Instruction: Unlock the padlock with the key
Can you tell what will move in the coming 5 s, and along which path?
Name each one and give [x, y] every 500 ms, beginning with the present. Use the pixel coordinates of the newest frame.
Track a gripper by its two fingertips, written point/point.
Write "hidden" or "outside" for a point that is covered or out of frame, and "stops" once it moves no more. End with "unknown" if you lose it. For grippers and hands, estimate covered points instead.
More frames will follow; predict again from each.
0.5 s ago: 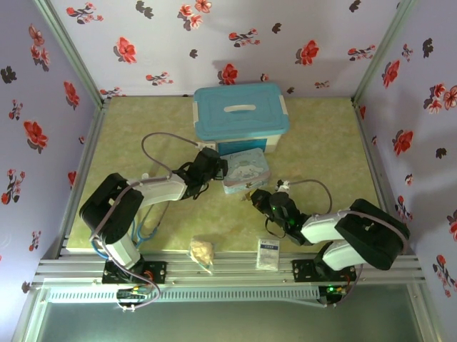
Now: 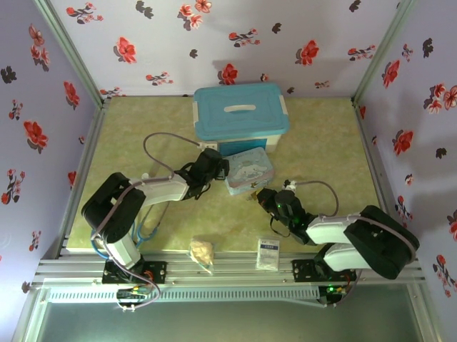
brass padlock with key: [255, 194] [257, 192] [259, 190] [266, 200] [272, 210] [276, 214] stops
robot's left gripper: [213, 164]/[224, 164] [213, 163]/[224, 163] [213, 163]/[224, 163] [213, 161]/[224, 162] [213, 160]/[224, 161] [209, 159]/[224, 160] [214, 165]/[239, 171] [209, 189]/[233, 194] [199, 187]/[223, 188] [185, 177]/[209, 173] [144, 154]/[171, 154]
robot's right gripper: [260, 191]/[261, 192] [259, 191]/[260, 191] [265, 187]/[265, 188] [274, 194]/[274, 195] [276, 210]/[277, 211] [278, 211]/[283, 215] [277, 210]/[284, 214] [278, 203]/[287, 208] [276, 204]/[288, 207] [277, 188]/[298, 194] [312, 149]/[336, 158]

